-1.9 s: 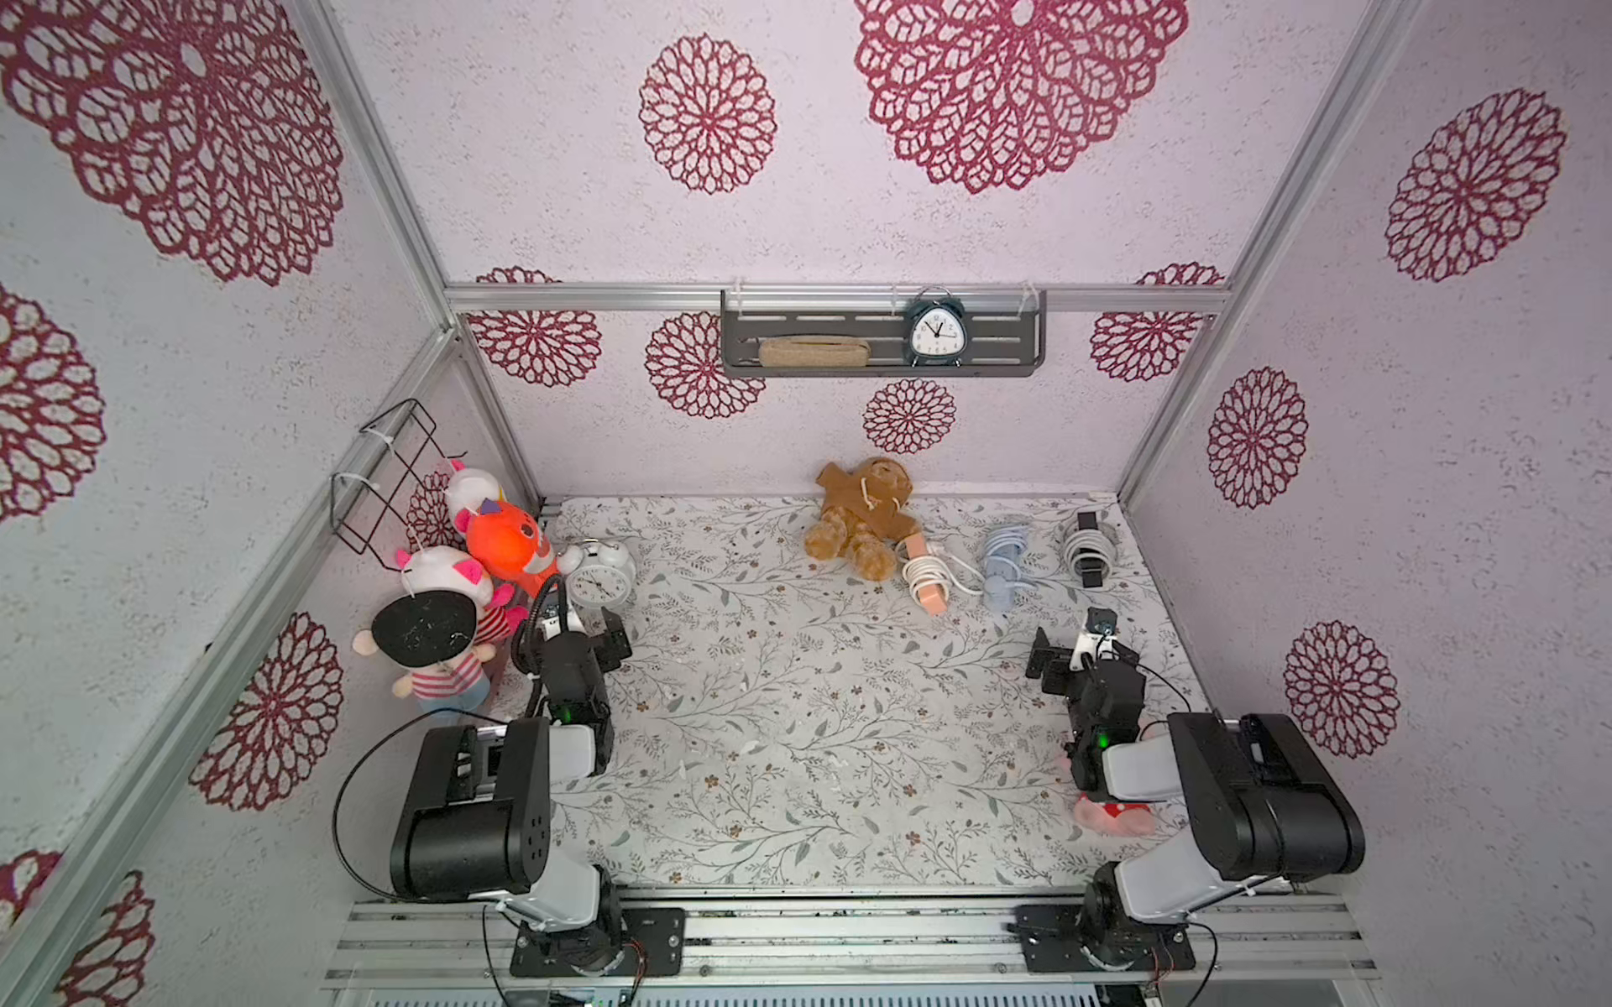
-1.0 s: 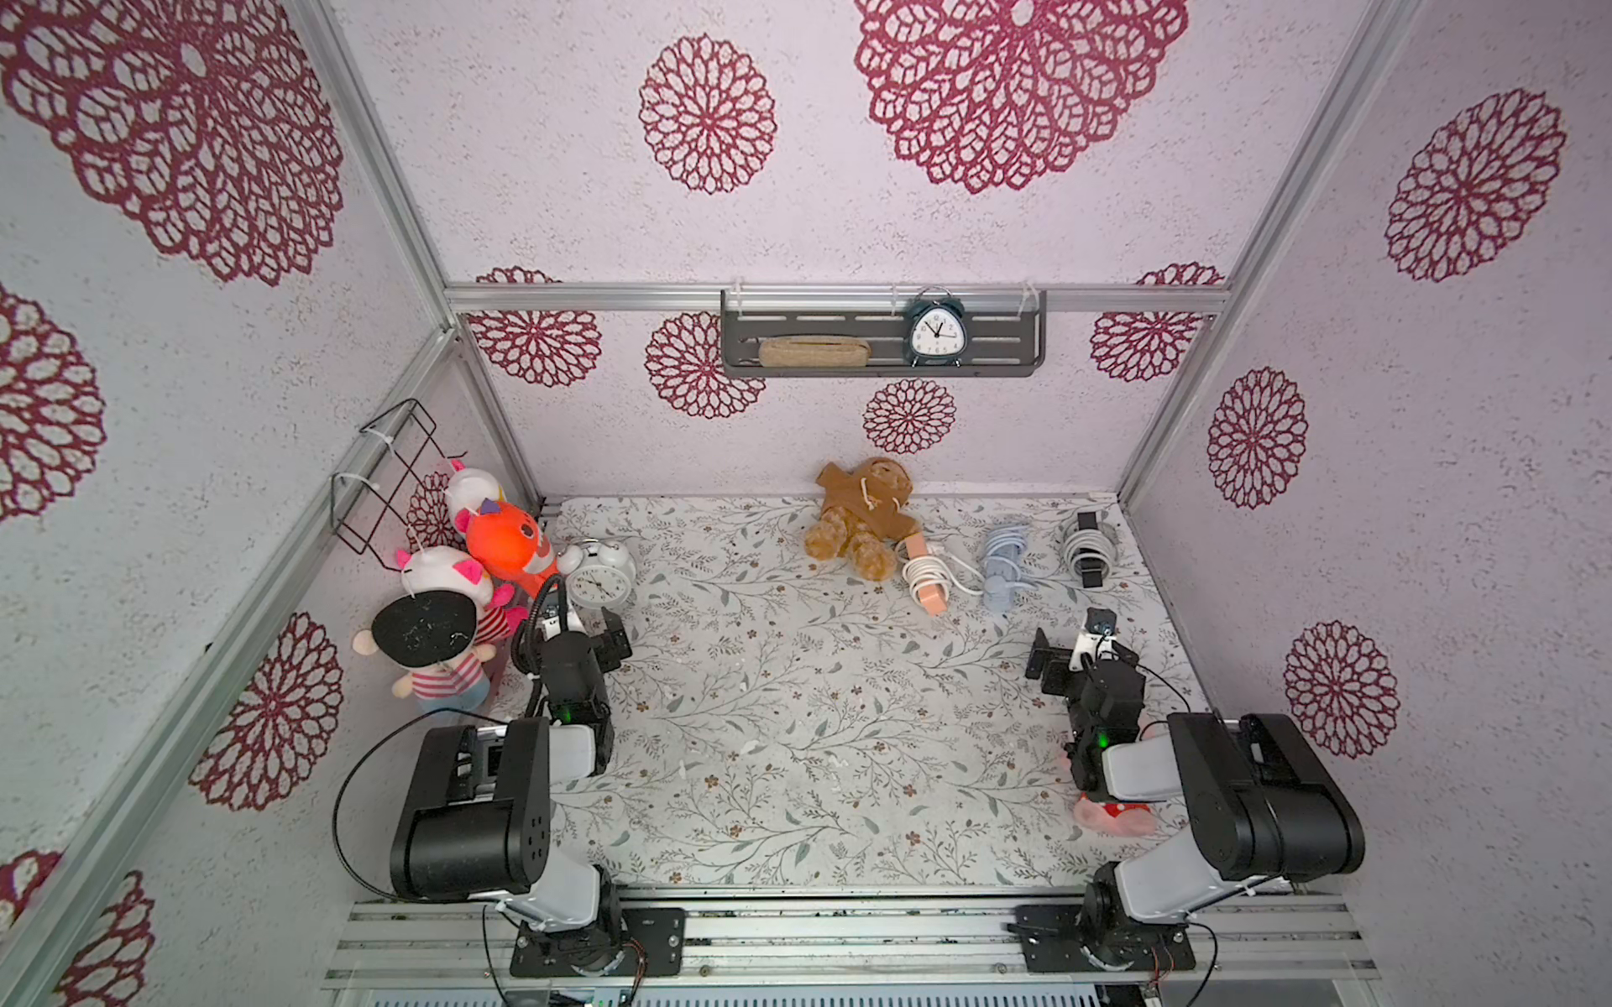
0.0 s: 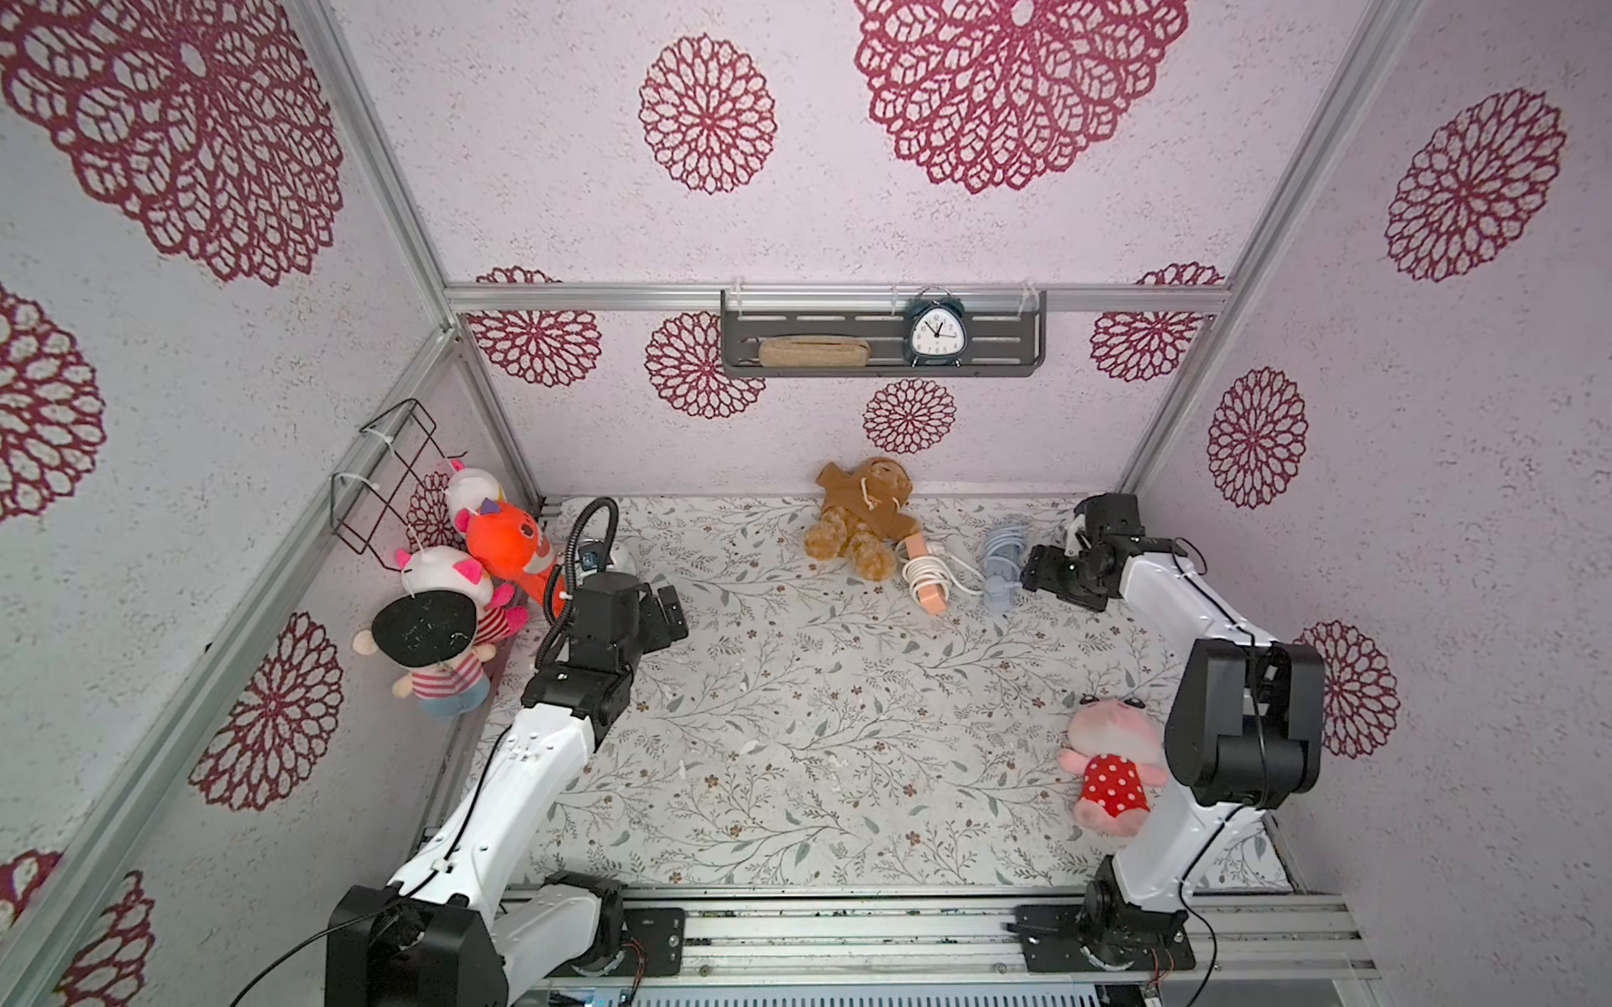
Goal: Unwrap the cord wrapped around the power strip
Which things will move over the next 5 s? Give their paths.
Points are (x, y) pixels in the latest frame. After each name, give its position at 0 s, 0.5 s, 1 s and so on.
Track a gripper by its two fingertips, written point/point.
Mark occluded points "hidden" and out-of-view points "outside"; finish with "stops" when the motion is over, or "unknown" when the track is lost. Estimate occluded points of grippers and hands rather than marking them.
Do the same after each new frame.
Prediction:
orange power strip: (924, 574) (922, 574) (920, 574) (901, 592) (856, 636) (826, 662) (826, 662) (826, 662) (829, 665) (824, 662) (811, 660)
white power cord: (937, 577) (936, 577) (935, 577) (915, 592) (867, 631) (837, 655) (845, 655) (849, 655) (851, 657) (854, 660) (843, 668)
robot's left gripper: (605, 613)/(670, 595) (641, 634)/(697, 616) (654, 636)/(709, 617) (674, 637)/(727, 619) (706, 669)/(754, 648) (720, 679)/(769, 659) (784, 682)/(833, 650) (803, 683)/(852, 649) (821, 690)/(859, 667) (819, 683)/(852, 670) (801, 678)/(831, 675)
robot's right gripper: (1021, 577)/(1066, 592) (926, 588)/(963, 593) (900, 588)/(946, 589) (909, 612)/(944, 609) (846, 671)/(882, 667) (807, 660)/(860, 655) (912, 615)/(970, 618) (950, 631)/(1009, 636) (949, 633)/(1007, 639) (930, 640)/(984, 635) (897, 633)/(938, 606)

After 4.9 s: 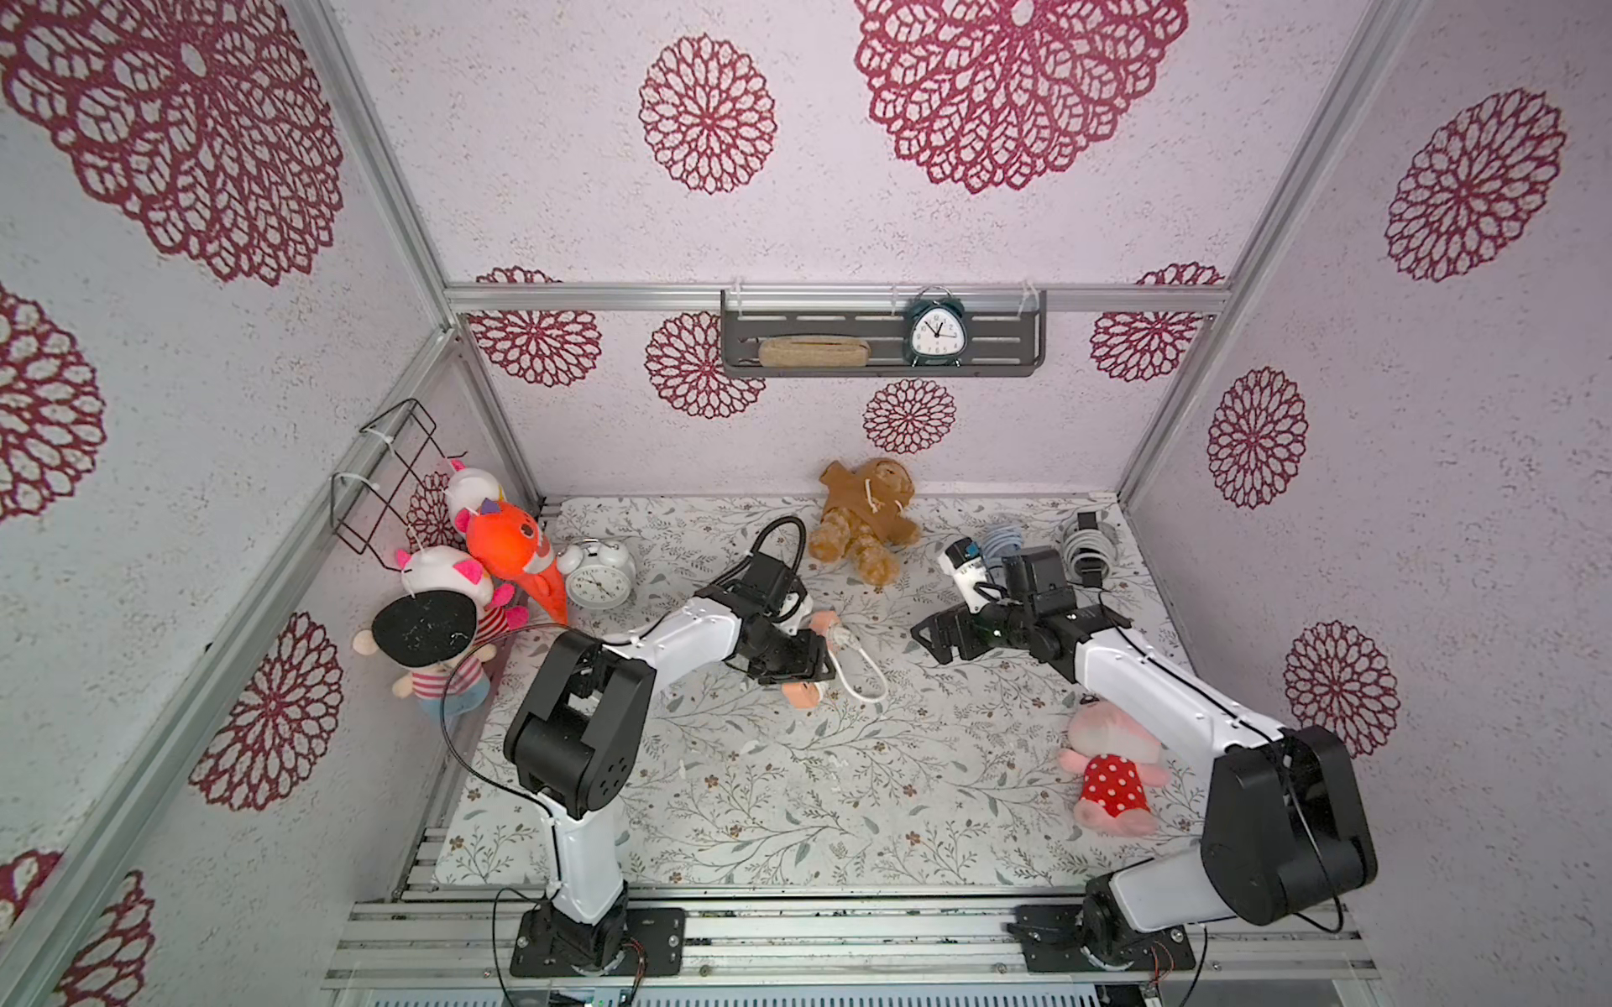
robot's right gripper: (911, 635)/(956, 614) (863, 634)/(891, 611) (842, 652)/(867, 627) (840, 658)/(861, 637) (839, 655)/(860, 636) (844, 651)/(854, 641) (854, 656)/(864, 645) (858, 655)/(869, 645) (863, 650)/(874, 637) (866, 644)/(878, 634) (854, 602)/(855, 600)

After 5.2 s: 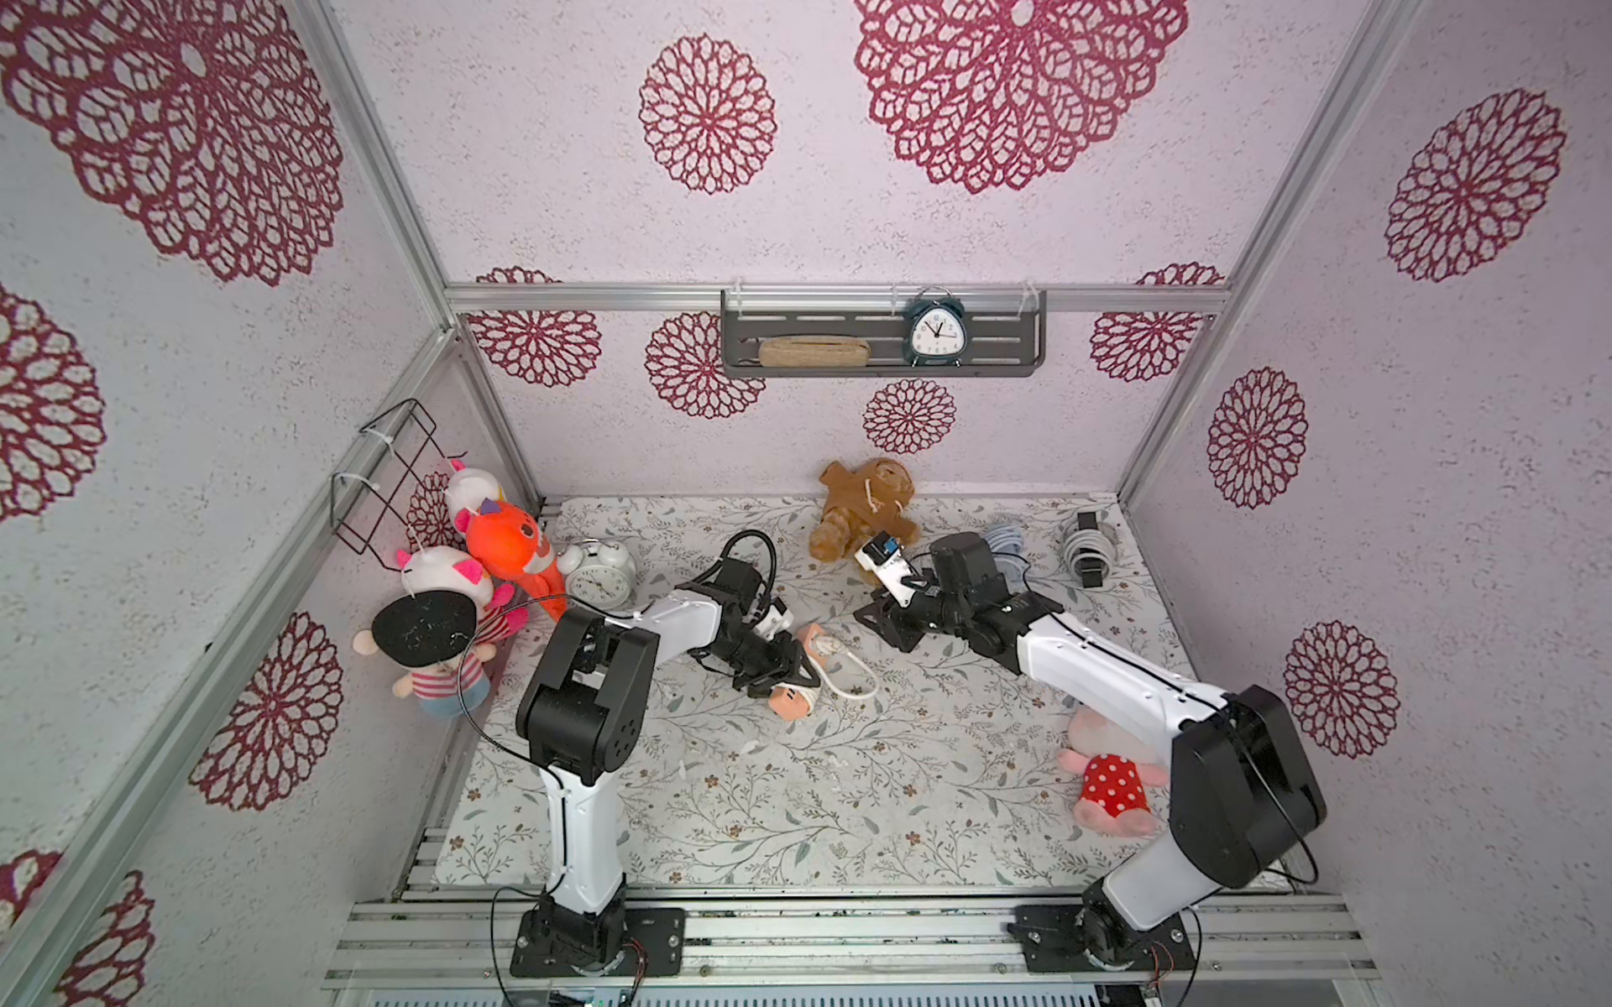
orange power strip: (801, 672) (810, 671) (814, 674) (816, 673) (828, 669) (841, 663) (837, 653) (838, 658) (799, 662) (783, 665) (798, 664)
white power cord: (834, 670) (840, 676) (844, 679) (846, 678) (857, 675) (869, 671) (867, 667) (867, 669) (830, 668) (816, 669) (831, 672)
robot's left gripper: (797, 695)/(821, 685) (808, 694)/(831, 689) (812, 695)/(835, 691) (814, 695)/(837, 690) (826, 687)/(848, 682) (838, 686)/(857, 678) (826, 668)/(850, 667) (835, 678)/(856, 673) (827, 675)/(851, 675) (772, 689)/(798, 683) (794, 689)/(818, 687)
robot's right gripper: (854, 616)/(869, 598) (837, 656)/(855, 634) (838, 659)/(854, 641) (839, 657)/(850, 644) (853, 650)/(866, 637) (863, 648)/(876, 634) (863, 634)/(876, 621) (869, 640)/(882, 626) (874, 640)/(886, 627) (869, 614)/(870, 612) (845, 655)/(860, 636)

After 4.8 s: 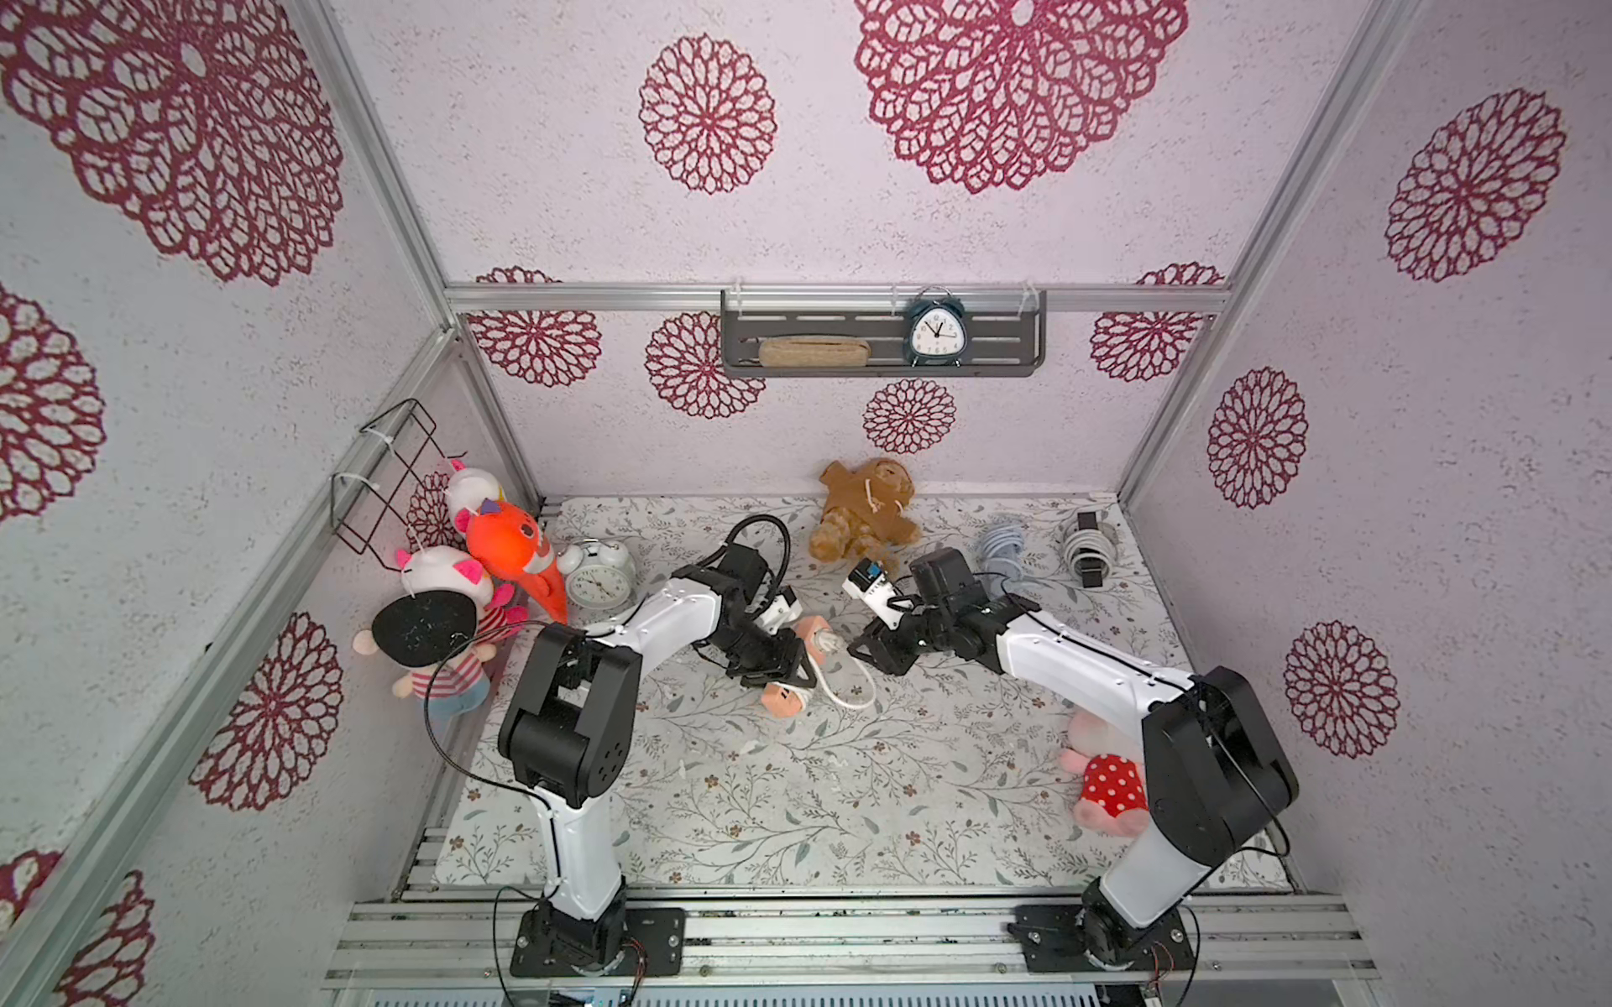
orange power strip: (796, 665) (803, 663) (809, 662) (811, 662) (817, 661) (827, 657) (831, 652) (834, 647) (822, 650) (810, 654) (798, 657)
white power cord: (829, 672) (834, 672) (839, 672) (842, 672) (848, 671) (855, 669) (858, 668) (861, 667) (850, 668) (838, 669) (826, 670)
robot's left gripper: (790, 687)/(815, 685) (801, 687)/(825, 686) (804, 685)/(828, 684) (807, 686)/(831, 686) (812, 680)/(835, 676) (813, 674)/(838, 676) (825, 682)/(846, 679) (818, 669)/(843, 672) (798, 681)/(821, 676) (772, 684)/(797, 679) (793, 681)/(817, 680)
robot's right gripper: (850, 651)/(865, 633) (832, 654)/(847, 636) (831, 650)/(845, 633) (832, 647)/(845, 631) (838, 641)/(850, 627) (853, 638)/(866, 625) (859, 642)/(872, 627) (863, 632)/(876, 618) (874, 628)/(884, 617) (863, 617)/(871, 607) (831, 652)/(848, 629)

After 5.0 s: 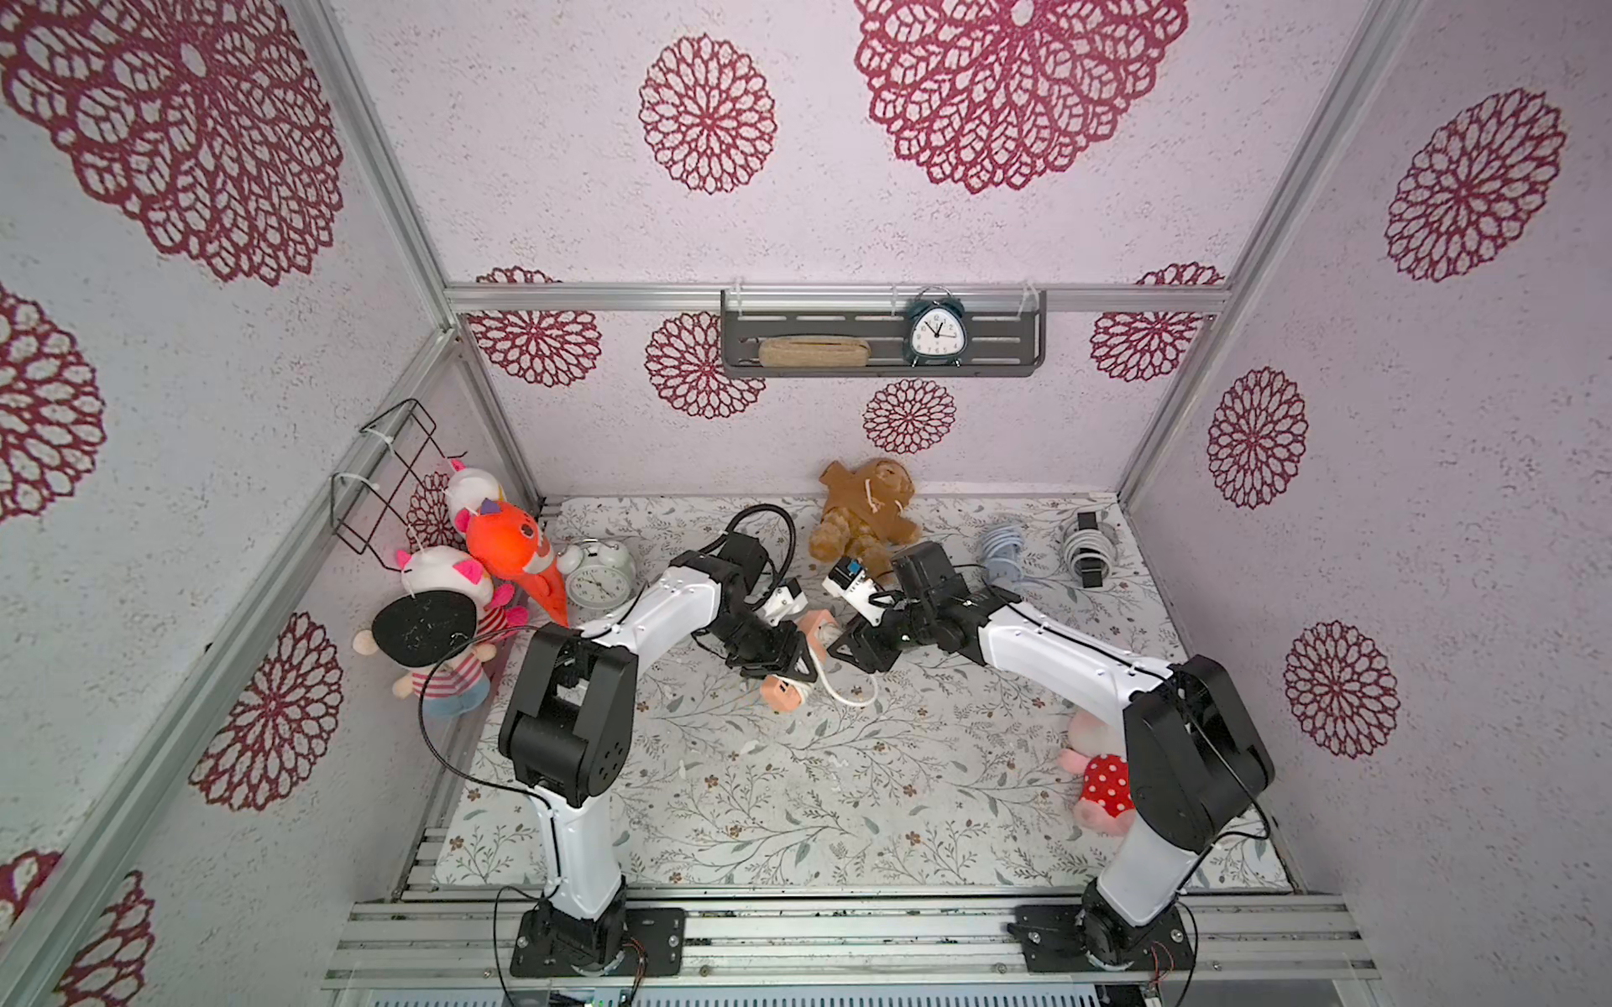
white power cord: (826, 670) (834, 673) (840, 673) (845, 670) (853, 670) (860, 670) (856, 668) (823, 671) (821, 673) (828, 676) (833, 682)
robot's left gripper: (793, 681)/(817, 680) (799, 683)/(823, 683) (804, 684)/(828, 685) (811, 680)/(833, 675) (813, 673)/(837, 673) (828, 678)/(847, 673) (819, 668)/(843, 671) (751, 684)/(778, 680) (786, 678)/(811, 681) stops
robot's right gripper: (831, 652)/(848, 629) (829, 651)/(843, 633) (831, 648)/(846, 630) (837, 641)/(849, 627) (853, 637)/(866, 622) (865, 634)/(878, 621) (871, 634)/(885, 621) (907, 583)/(909, 582) (851, 657)/(868, 640) (841, 662)/(858, 644) (846, 659)/(848, 656)

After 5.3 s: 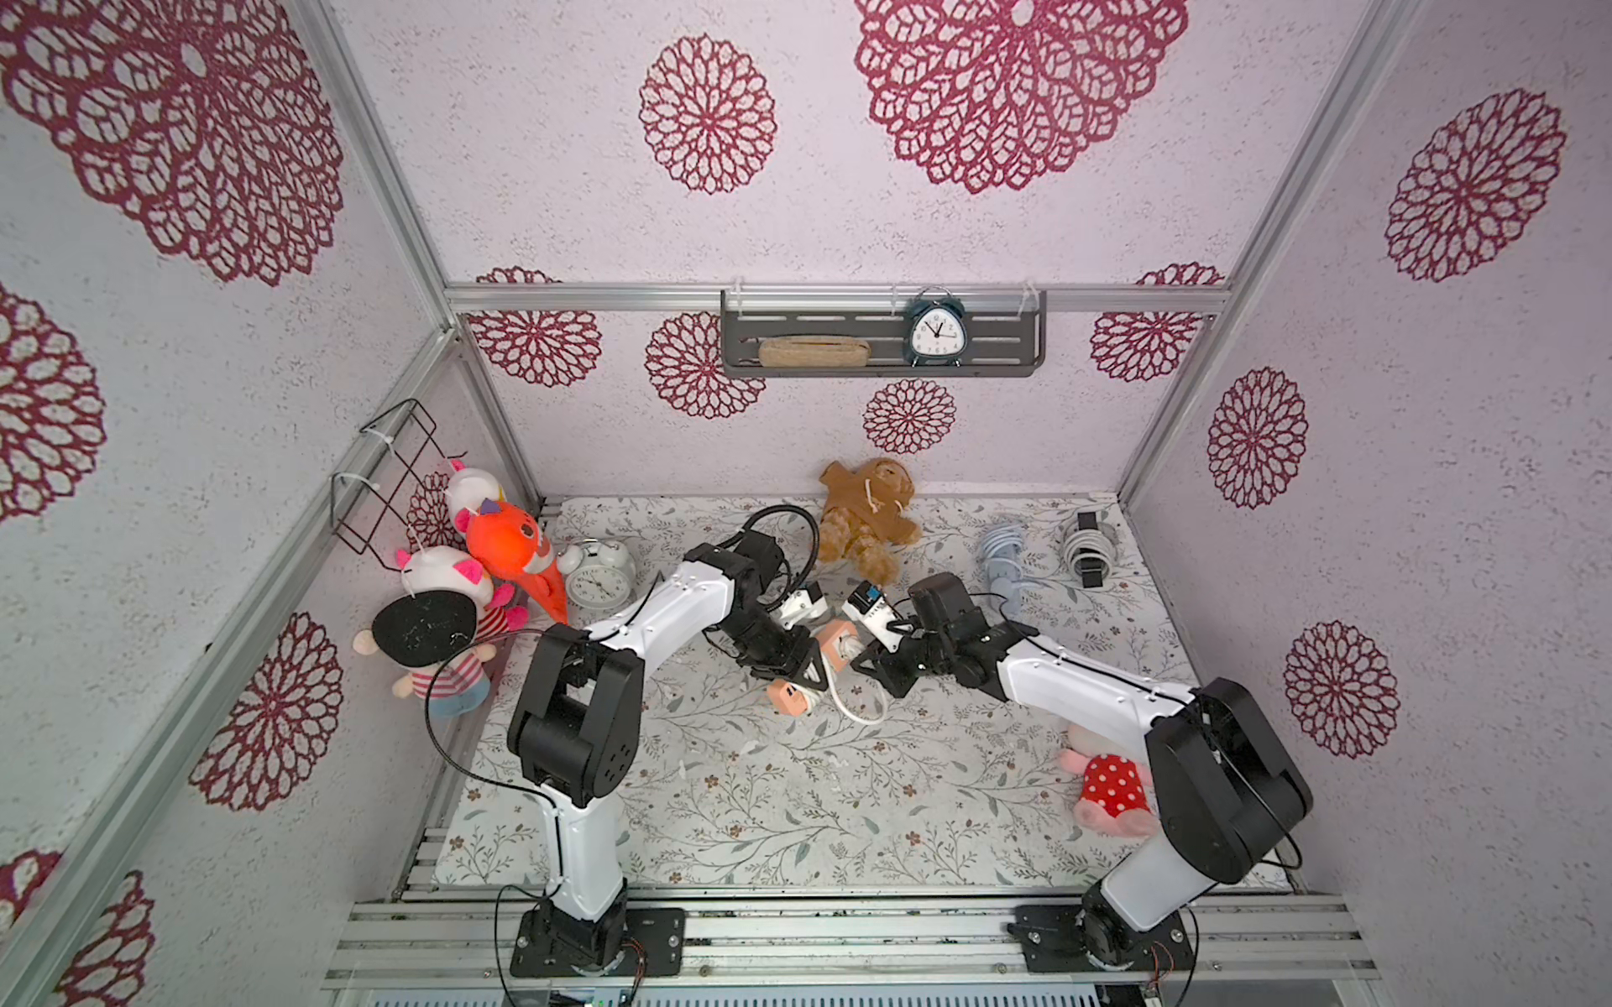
orange power strip: (811, 667) (833, 665) (753, 665) (821, 682) (822, 690) (797, 636) (807, 621) (838, 618) (841, 617) (849, 642) (851, 647)
white power cord: (836, 685) (858, 678) (826, 639) (871, 647) (878, 654) (858, 655) (848, 637) (859, 639) (859, 639) (851, 660) (851, 667)
robot's left gripper: (802, 685)/(825, 687) (821, 688)/(840, 685) (743, 688)/(771, 690) (808, 699)/(828, 709) (818, 710)/(833, 721) (790, 657)/(811, 663) (794, 644)/(817, 648) (839, 637)/(861, 639) (843, 639)/(865, 639) (814, 632)/(854, 633) (798, 613)/(822, 602)
robot's right gripper: (855, 664)/(860, 657) (873, 658)/(880, 652) (893, 598)/(902, 592) (894, 583)/(903, 580) (927, 619)/(936, 617) (933, 650)/(944, 648) (905, 626)/(944, 620) (845, 601)/(879, 601) (835, 592)/(856, 594) (835, 614)/(857, 612) (834, 633)/(852, 619)

